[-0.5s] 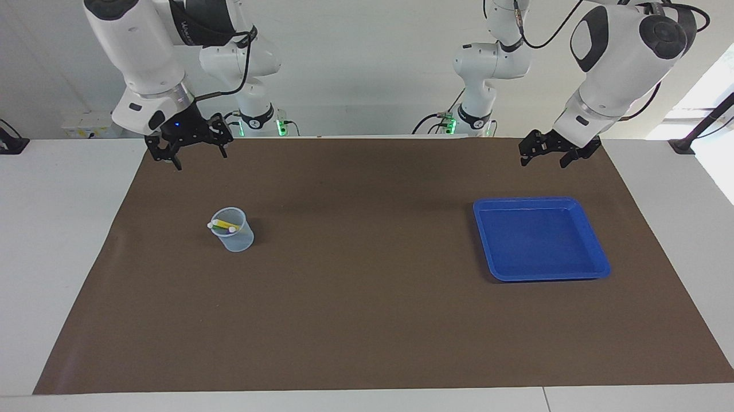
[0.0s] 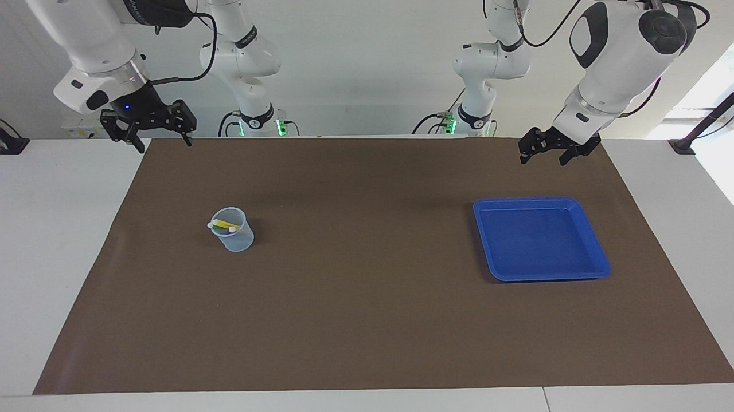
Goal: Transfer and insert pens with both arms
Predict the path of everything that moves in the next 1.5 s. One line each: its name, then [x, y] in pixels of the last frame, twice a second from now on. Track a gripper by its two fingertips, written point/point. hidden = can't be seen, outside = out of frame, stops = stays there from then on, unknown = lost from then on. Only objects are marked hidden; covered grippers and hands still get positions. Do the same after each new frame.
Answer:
robot's right gripper: [144, 149]/[188, 143] [145, 146]/[188, 146] [142, 158]/[184, 158] [130, 158]/[173, 156]

